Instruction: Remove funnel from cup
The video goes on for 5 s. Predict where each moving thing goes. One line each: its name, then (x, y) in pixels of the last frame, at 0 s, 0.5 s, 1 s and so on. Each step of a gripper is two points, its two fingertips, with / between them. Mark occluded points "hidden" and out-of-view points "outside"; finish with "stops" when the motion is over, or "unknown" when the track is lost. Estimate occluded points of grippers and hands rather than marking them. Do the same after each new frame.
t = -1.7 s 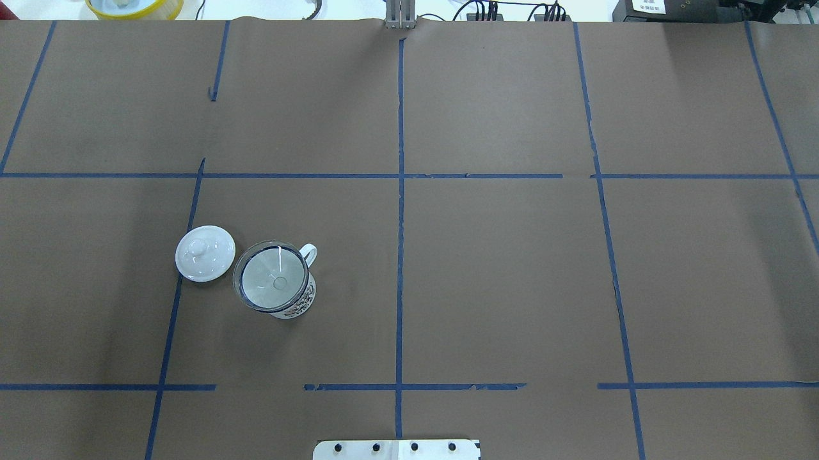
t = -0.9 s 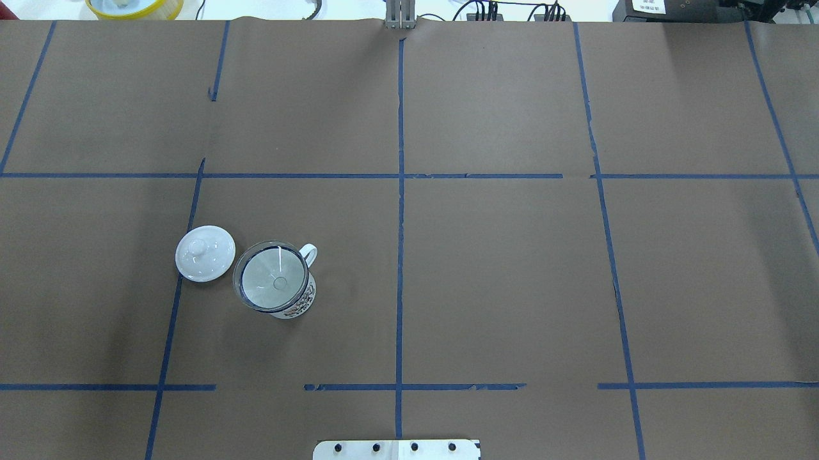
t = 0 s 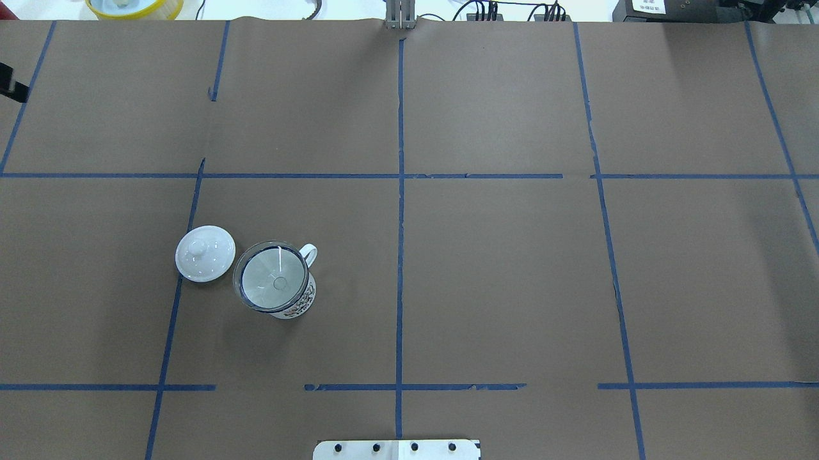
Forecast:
clear funnel: (271, 276) (271, 276) (271, 276) (271, 276) (271, 276) (271, 276) (256, 259) (227, 231) (221, 175) (233, 105) (238, 95)
robot's left gripper: outside/(11, 95) (101, 148)/(162, 146) (209, 219)/(269, 212) (266, 268)/(322, 258) (280, 278)/(329, 269) (301, 275)/(311, 273) (293, 254)/(296, 254) (259, 213)/(261, 213) (260, 154)/(262, 153) (254, 74)/(256, 73) (243, 56)/(244, 55)

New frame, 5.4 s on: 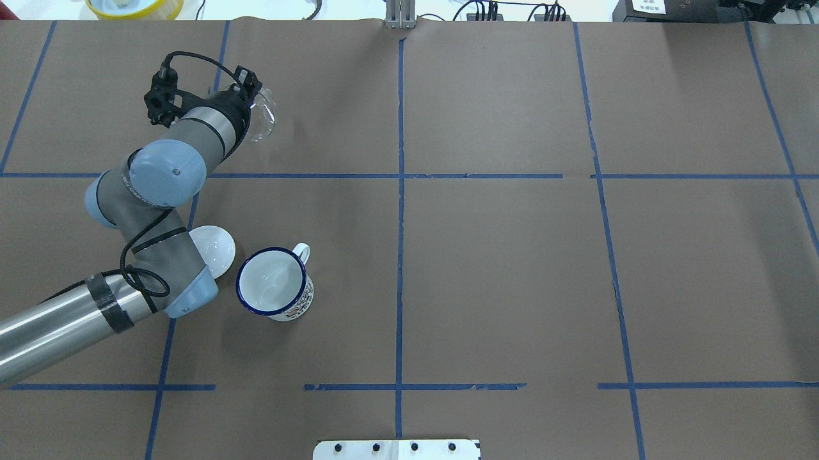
clear funnel: (251, 116) (260, 126) (266, 132) stops
robot's left gripper: (254, 84)/(255, 83) (262, 100)/(262, 97) (257, 119)/(272, 86) (237, 129)/(268, 101) (196, 151)/(243, 138) (158, 190)/(207, 186) (172, 244)/(214, 240) (188, 250)/(212, 248) (189, 249)/(212, 247) (191, 249)/(210, 247) (183, 238)/(202, 236)

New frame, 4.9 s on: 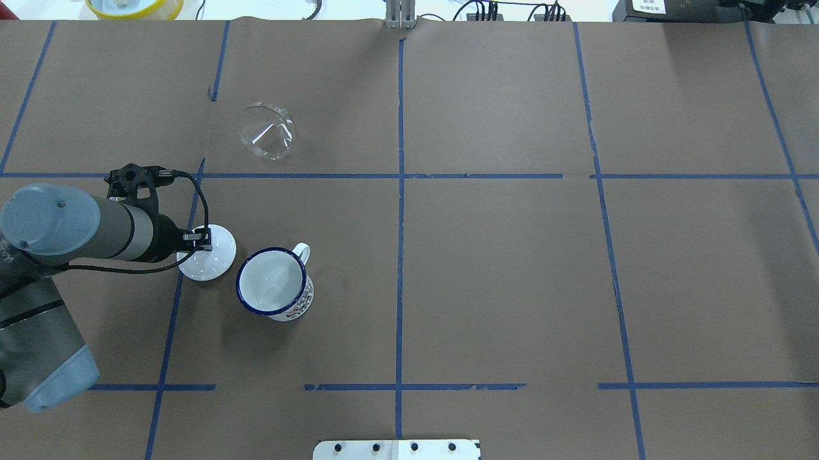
white lid with knob: (206, 252) (185, 229) (208, 248) (247, 271) (270, 275) stops
robot's left gripper: (189, 244)/(207, 242) (158, 216)/(179, 213) (190, 245)/(212, 240) (245, 270)/(267, 264) (255, 270)/(276, 264) stops

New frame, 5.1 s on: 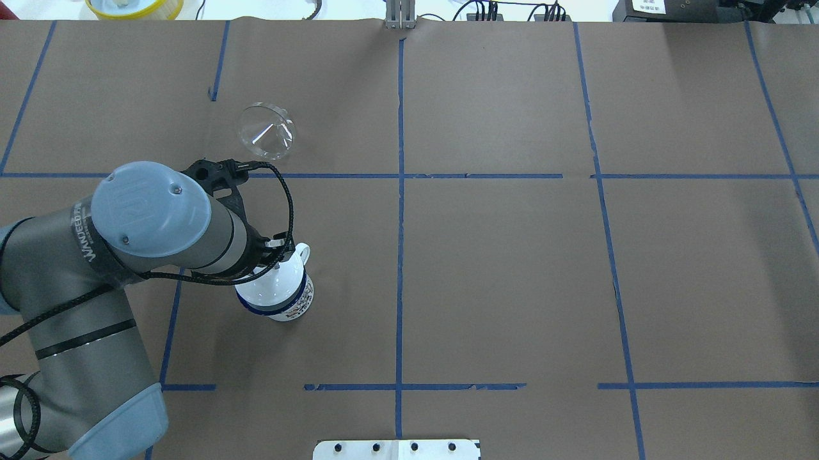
robot's left gripper: (253, 269)/(274, 263) (253, 270)/(274, 264) (250, 271)/(271, 265) (248, 272)/(269, 267) (250, 273)/(271, 268) (251, 274)/(272, 268) (240, 275)/(281, 265) (230, 276)/(286, 262) (240, 268)/(297, 254) (259, 265)/(315, 249) (276, 261)/(329, 245)

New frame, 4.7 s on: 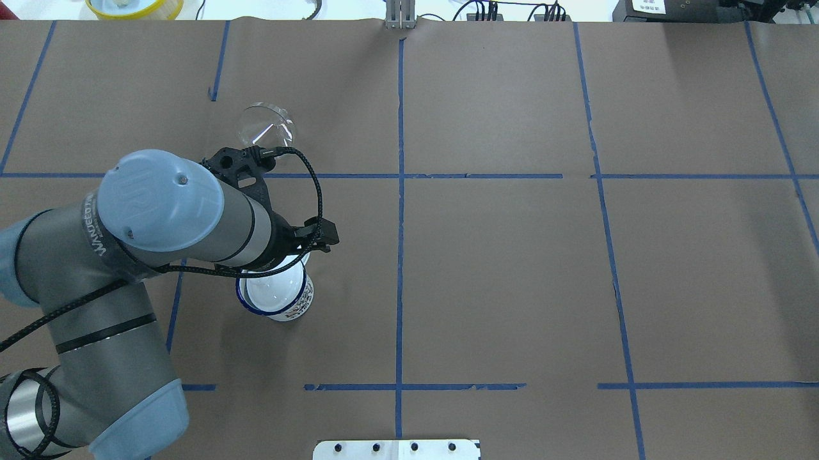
robot's left gripper: (268, 263)/(323, 247) (280, 260)/(332, 245) (285, 259)/(337, 244) (287, 259)/(338, 244) (288, 261)/(338, 246) (289, 260)/(340, 245) (275, 244)/(329, 229) (210, 167)/(268, 160) (108, 104)/(165, 107) outside/(18, 122) outside

